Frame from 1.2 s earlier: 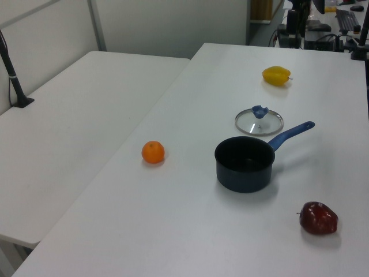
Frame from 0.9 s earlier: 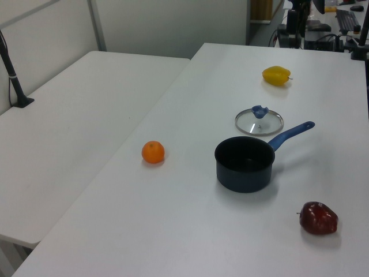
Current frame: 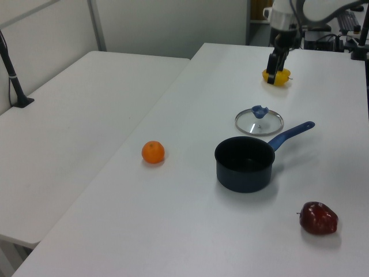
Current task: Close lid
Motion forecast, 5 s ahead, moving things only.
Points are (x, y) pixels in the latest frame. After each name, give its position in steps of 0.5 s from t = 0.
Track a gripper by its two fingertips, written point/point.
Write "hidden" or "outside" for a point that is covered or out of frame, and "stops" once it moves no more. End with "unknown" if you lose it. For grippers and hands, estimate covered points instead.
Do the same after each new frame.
glass lid with blue knob: (259, 121) (259, 121) (259, 121) (259, 121) (259, 120) (256, 111) (250, 108) (247, 131) (246, 148) (245, 150) (245, 152)
gripper: (279, 70)/(271, 82) (269, 99)/(261, 111) (264, 106)/(256, 118) (265, 106)/(257, 117) (264, 109)/(258, 116) (260, 102)/(254, 109) (253, 89)/(248, 96) (251, 118)/(248, 128) (250, 133)/(247, 144) (247, 134)/(245, 145) (247, 135)/(245, 147)

